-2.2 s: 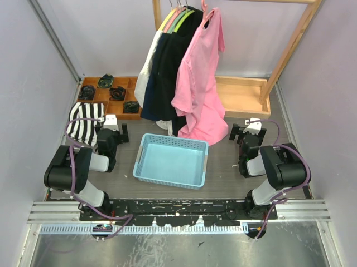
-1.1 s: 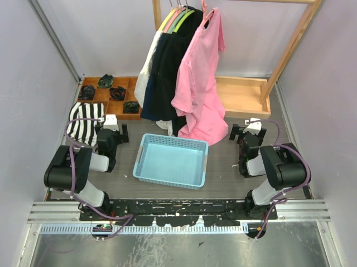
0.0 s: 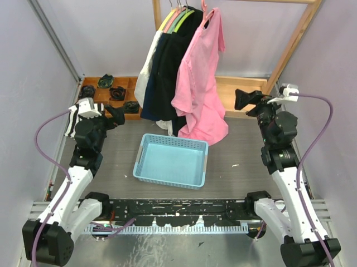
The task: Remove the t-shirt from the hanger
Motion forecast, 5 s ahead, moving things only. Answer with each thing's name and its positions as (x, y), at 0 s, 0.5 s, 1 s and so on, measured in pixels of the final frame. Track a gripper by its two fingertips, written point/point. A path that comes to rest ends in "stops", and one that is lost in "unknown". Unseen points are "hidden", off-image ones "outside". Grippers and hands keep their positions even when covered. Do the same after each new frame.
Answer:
pink t-shirt: (201, 85) (201, 85) (201, 85) (201, 85) (201, 85) (203, 85) (205, 86) (206, 86) stops
pink plastic hanger: (205, 23) (205, 23) (205, 23) (205, 23) (206, 23) (207, 23) (209, 23) (210, 23) (212, 23) (215, 23) (215, 24)
robot's left gripper: (105, 111)/(122, 107) (110, 119)/(126, 114) (111, 120)/(127, 117) stops
robot's right gripper: (238, 90)/(258, 94) (197, 78)/(221, 76) (178, 64)/(204, 61) (173, 48)/(199, 48) (182, 47)/(204, 49) (190, 46)/(210, 48) (193, 43)/(209, 45) (198, 45)/(208, 46) (199, 45)/(209, 46) (204, 42)/(214, 43) (206, 38)/(216, 39)

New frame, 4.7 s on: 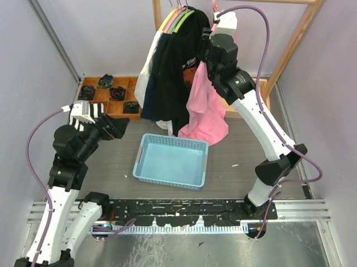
pink plastic hanger: (216, 23) (214, 24) (213, 24) (213, 24) (215, 24) (217, 23) (220, 23) (222, 23) (222, 23) stops
robot's right gripper: (203, 42)/(214, 43) (216, 33)/(216, 33) (204, 30)/(219, 31) (191, 43)/(205, 44) (199, 45)/(209, 47) (206, 45)/(219, 47) (209, 44)/(220, 46) (212, 44)/(223, 46) (218, 43)/(225, 44) (222, 43)/(223, 43) (224, 43)/(225, 43)

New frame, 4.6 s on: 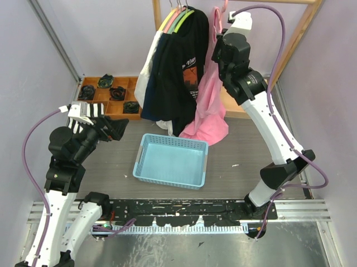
pink t-shirt: (213, 86) (214, 85) (216, 85) (219, 98) (222, 108) (224, 117) (226, 127) stops
pink plastic hanger: (223, 23) (224, 26) (228, 31) (230, 52) (233, 69) (235, 83) (238, 97) (239, 101) (240, 102) (239, 102) (236, 100)
robot's left gripper: (110, 117)/(128, 118) (109, 114)/(126, 116) (109, 110)/(125, 112) (117, 105)/(132, 109) (144, 103)/(159, 111) (181, 100)/(200, 111) (207, 91)/(226, 102) (216, 84)/(234, 94) (209, 82)/(227, 89) (225, 87)/(225, 87) (234, 108)/(234, 108)
robot's right gripper: (222, 44)/(223, 44) (225, 42)/(227, 42) (232, 48)/(233, 48) (239, 75)/(240, 75) (239, 91)/(241, 91) (247, 106)/(248, 106) (249, 118)/(250, 118) (251, 123)/(252, 123) (251, 124)/(252, 124) (250, 124)/(251, 124) (248, 122)/(249, 122)

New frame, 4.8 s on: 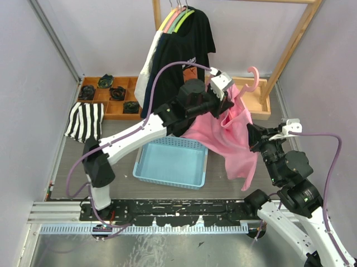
pink plastic hanger: (237, 101) (235, 100) (234, 100) (233, 100) (231, 100) (230, 99) (229, 99) (228, 101) (228, 101) (228, 101) (224, 93)
robot's left gripper: (233, 104)/(233, 104) (224, 106)/(234, 119) (222, 85)/(236, 104) (232, 84)/(244, 103) (231, 80)/(243, 100) (229, 76)/(241, 95) (228, 78)/(240, 94) (232, 86)/(242, 101) (234, 91)/(241, 101) (237, 94)/(237, 95) (230, 82)/(231, 83)
robot's right gripper: (248, 123)/(250, 123) (248, 122)/(249, 122) (247, 122)/(248, 122) (247, 123)/(248, 123) (246, 123)/(247, 123) (245, 124)/(246, 123) (244, 124)/(245, 124) (243, 124)/(244, 124) (243, 125)/(244, 124) (242, 124)/(245, 124) (240, 121)/(255, 119)

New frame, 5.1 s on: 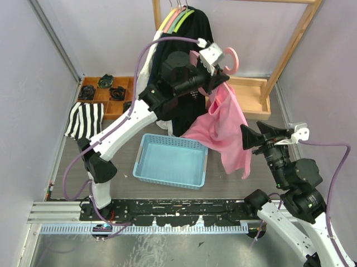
pink t-shirt: (221, 122) (221, 117) (221, 115) (223, 115) (222, 117) (221, 118) (222, 119) (222, 120) (221, 121) (215, 123) (212, 125)
pink plastic hanger: (221, 87) (220, 82) (219, 79) (216, 73) (217, 74) (217, 75) (217, 74) (218, 73) (218, 74) (221, 87) (226, 100)
robot's left gripper: (226, 74)/(227, 75) (222, 65)/(223, 66) (219, 63)/(220, 64) (216, 57)/(217, 58) (216, 56)/(218, 57) (217, 59)/(218, 60) (216, 59)/(218, 60) (215, 57)/(216, 58) (215, 55)/(217, 56) (219, 72)/(221, 73) (231, 83)/(233, 84)
robot's right gripper: (241, 123)/(256, 121) (244, 127)/(252, 126) (246, 129)/(247, 128) (253, 134)/(253, 134) (255, 138)/(266, 139) (245, 133)/(256, 131) (250, 134)/(250, 134) (252, 139)/(252, 139) (251, 142)/(252, 142) (262, 134)/(271, 136) (251, 125)/(262, 125)

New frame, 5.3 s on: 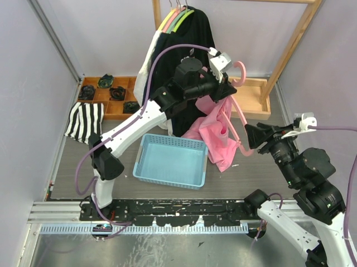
pink t-shirt: (213, 127) (213, 127) (214, 127) (214, 128) (214, 128) (215, 127) (217, 127) (218, 124) (219, 120) (215, 116) (215, 106)
pink plastic hanger: (229, 105) (230, 106) (231, 107) (232, 109) (233, 110) (238, 112) (243, 114) (247, 114) (251, 115) (259, 116) (278, 114)
robot's left gripper: (234, 88)/(235, 89) (236, 89)/(237, 90) (238, 90)/(239, 92) (239, 92)/(240, 94) (239, 93)/(240, 95) (228, 88)/(237, 100) (222, 92)/(231, 104) (229, 100)/(230, 102) (227, 80)/(227, 80) (213, 70)/(213, 70) (213, 66)/(213, 66)
robot's right gripper: (246, 123)/(257, 122) (239, 123)/(250, 122) (242, 123)/(247, 122) (242, 122)/(246, 122) (242, 122)/(244, 122) (246, 123)/(248, 123) (250, 124)/(252, 124) (251, 125)/(253, 125) (255, 127)/(257, 127) (267, 132)/(269, 132) (283, 131)/(284, 131)

